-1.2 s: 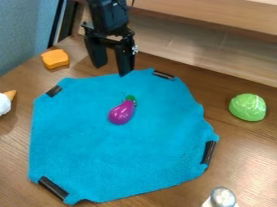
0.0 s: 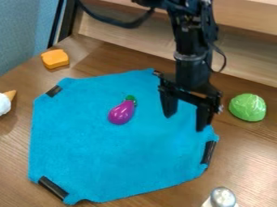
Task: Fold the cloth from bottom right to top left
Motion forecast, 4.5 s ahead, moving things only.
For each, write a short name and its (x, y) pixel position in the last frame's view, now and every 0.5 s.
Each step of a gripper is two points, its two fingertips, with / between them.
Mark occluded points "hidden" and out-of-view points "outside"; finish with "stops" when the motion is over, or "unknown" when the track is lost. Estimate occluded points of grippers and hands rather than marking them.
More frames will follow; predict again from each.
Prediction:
blue cloth with black tabs: (118, 135) (118, 135) (118, 135) (117, 135) (118, 133) (109, 127) (103, 121) (100, 113) (98, 115) (98, 117)
purple toy eggplant: (123, 111) (123, 111) (123, 111) (125, 112) (131, 114) hidden hidden hidden hidden hidden
black robot gripper: (170, 116)/(201, 130) (182, 136)/(215, 152) (191, 150)/(217, 163) (199, 152)/(209, 157) (205, 137)/(212, 140) (159, 103)/(164, 106) (122, 80)/(127, 82) (100, 72)/(106, 74) (89, 72)/(101, 76) (88, 73)/(108, 80)

